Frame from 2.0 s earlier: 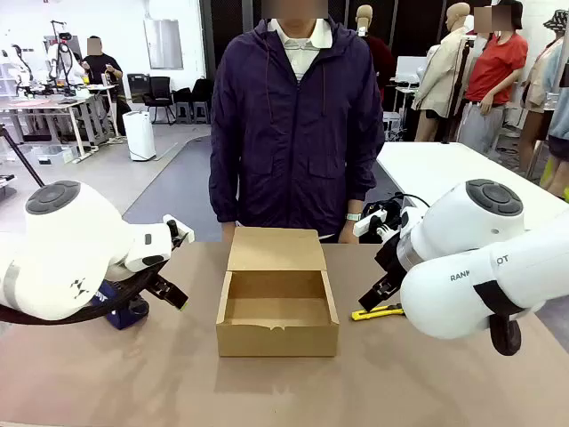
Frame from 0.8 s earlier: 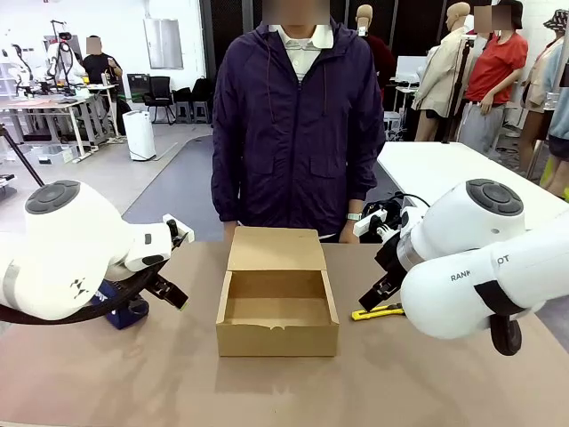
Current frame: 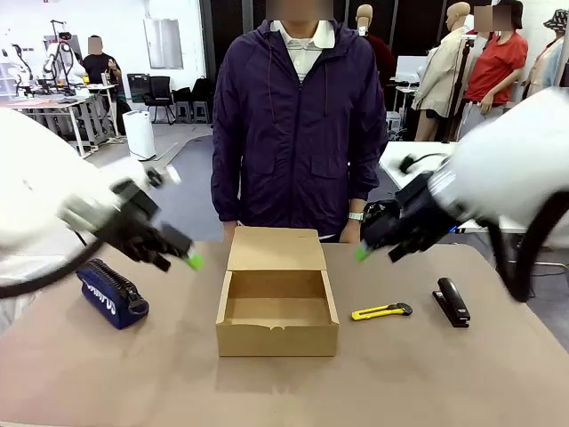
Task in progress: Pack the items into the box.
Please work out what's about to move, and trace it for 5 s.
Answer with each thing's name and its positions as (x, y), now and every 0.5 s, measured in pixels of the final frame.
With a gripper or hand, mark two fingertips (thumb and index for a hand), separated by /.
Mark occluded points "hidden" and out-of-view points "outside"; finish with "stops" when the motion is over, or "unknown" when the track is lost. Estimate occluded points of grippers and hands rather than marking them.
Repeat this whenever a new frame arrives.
hand on the right: (340, 243)/(343, 254) (340, 231)/(340, 238) (402, 242)/(431, 255) (400, 249)/(433, 264) (398, 249)/(432, 264) (398, 247)/(431, 261) (377, 244)/(398, 257) (349, 241)/(356, 252) (353, 243)/(358, 253) stops
robot's left gripper: (198, 265)/(169, 266) (28, 163)/(30, 207) outside outside stops
robot's right gripper: (391, 258)/(359, 255) (532, 217)/(521, 175) outside outside outside/(547, 216) (490, 245)/(446, 236) (498, 249)/(453, 248) (488, 279)/(448, 285) (477, 300)/(439, 301) (471, 301)/(436, 300) (460, 304)/(444, 303)

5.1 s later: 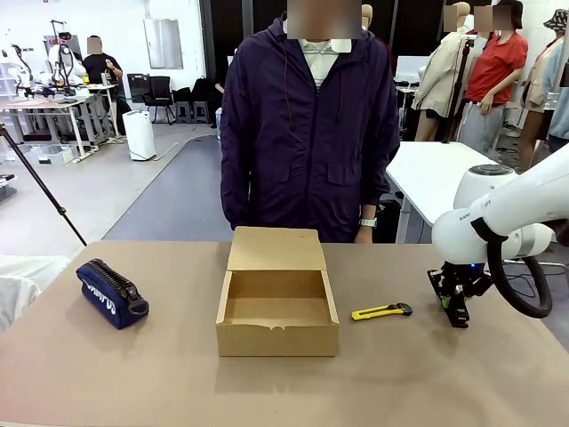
black stapler: (453, 302) (455, 301) (491, 262) (465, 245) (369, 237) (287, 248) (279, 268) (280, 299) (283, 315) (284, 320) (284, 321)
hand on the right: (355, 246)/(358, 255) (353, 246)/(357, 256) (350, 246)/(354, 256) (346, 246)/(349, 256) (343, 246)/(347, 255) (343, 246)/(347, 256) (344, 246)/(348, 256) (343, 246)/(346, 256) (341, 246)/(344, 255) (337, 245)/(341, 255) (335, 245)/(338, 254)
robot's right gripper: (459, 304)/(445, 304) (461, 303)/(448, 302) (494, 260)/(479, 259) (505, 257)/(489, 257) (358, 223)/(348, 229) (278, 255)/(276, 263) (280, 259)/(278, 267) (279, 296)/(279, 305) (283, 304)/(282, 314) (281, 291)/(279, 314) (287, 280)/(283, 304)

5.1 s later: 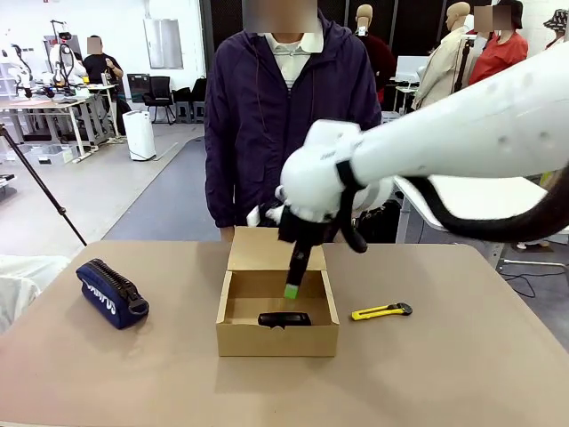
hand on the right: (334, 245)/(338, 254) (334, 244)/(337, 254) (332, 242)/(336, 252) (326, 240)/(333, 250) (342, 246)/(359, 261) (348, 256)/(373, 278) (349, 258)/(377, 282) (342, 245)/(354, 260) (334, 229)/(325, 233) (345, 243)/(349, 254) outside
robot's right gripper: (295, 276)/(288, 298) (377, 243)/(366, 234) (472, 249)/(477, 215) (461, 245)/(464, 213) (464, 246)/(467, 214) (464, 246)/(467, 214) (456, 248)/(457, 217) (395, 265)/(367, 251) (425, 278)/(388, 280) (414, 277)/(383, 283) (393, 282)/(392, 303)

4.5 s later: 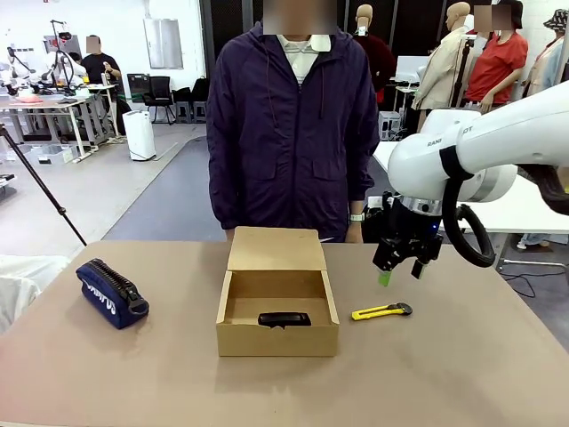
yellow utility knife: (382, 311) (382, 311) (382, 311) (382, 311) (382, 311) (382, 311) (382, 311) (382, 311) (382, 312) (386, 310) (429, 284)
robot's right gripper: (414, 277)/(383, 283) (393, 282)/(392, 303) (386, 282)/(400, 305) (373, 278)/(384, 304) (380, 294)/(389, 322) (381, 297)/(390, 324) (377, 298)/(385, 324) (377, 305)/(384, 323) (378, 310)/(381, 317) (382, 308)/(385, 315) (426, 276)/(427, 283)

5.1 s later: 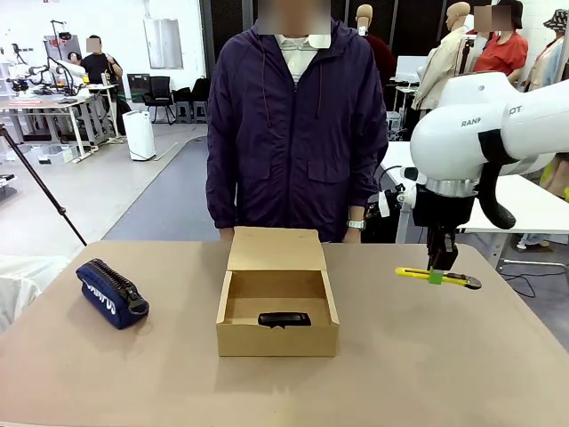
yellow utility knife: (438, 278) (412, 277) (344, 275) (294, 289) (283, 299) (286, 314) stops
hand on the left: (234, 244)/(229, 254) (233, 242)/(229, 253) (233, 242)/(229, 253) (233, 242)/(229, 253) (234, 243)/(229, 253) (234, 243)/(229, 254) (234, 243)/(229, 254) (234, 243)/(229, 254) (237, 225)/(232, 237) (244, 182)/(240, 197) (252, 138)/(248, 157)
hand on the right: (342, 245)/(346, 254) (341, 245)/(345, 254) (342, 245)/(345, 254) (343, 245)/(346, 254) (344, 245)/(348, 254) (346, 245)/(349, 254) (346, 245)/(349, 254) (346, 245)/(350, 254) (345, 229)/(347, 241) (339, 190)/(340, 209) (333, 151)/(333, 176)
robot's right gripper: (431, 275)/(432, 282) (420, 284)/(421, 290) (340, 267)/(341, 274) (280, 288)/(280, 295) (283, 298)/(283, 305) (283, 285)/(282, 301) (301, 271)/(300, 294) (385, 242)/(383, 255) (472, 259)/(473, 253) (494, 262)/(498, 249) (503, 257)/(508, 244)

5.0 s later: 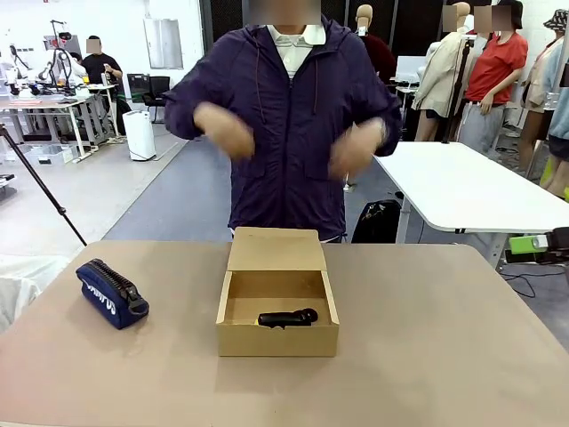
hand on the left: (252, 138)/(248, 157) (258, 200)/(248, 218) (262, 249)/(247, 267) (261, 249)/(246, 268) (263, 246)/(250, 264) (258, 231)/(250, 246) (237, 221)/(234, 230) (230, 239)/(224, 246) (234, 241)/(229, 251) stops
hand on the right: (333, 151)/(333, 176) (301, 206)/(311, 226) (276, 249)/(293, 266) (278, 248)/(296, 267) (278, 242)/(295, 261) (291, 227)/(303, 243) (323, 219)/(328, 230) (337, 238)/(342, 247) (328, 241)/(333, 252) stops
robot's left gripper: outside outside outside outside outside (65, 200)/(61, 244) (130, 218)/(122, 259) (120, 212)/(111, 253) (173, 197)/(161, 234) (212, 219)/(198, 251) (227, 233)/(215, 265)
robot's right gripper: (503, 257)/(508, 244) (502, 257)/(507, 245) (503, 257)/(507, 245) (503, 257)/(508, 245) (501, 258)/(506, 246) (434, 253)/(428, 238) (396, 262)/(387, 244) (403, 254)/(393, 237) (378, 254)/(366, 235) (354, 258)/(339, 238) (342, 256)/(330, 231)

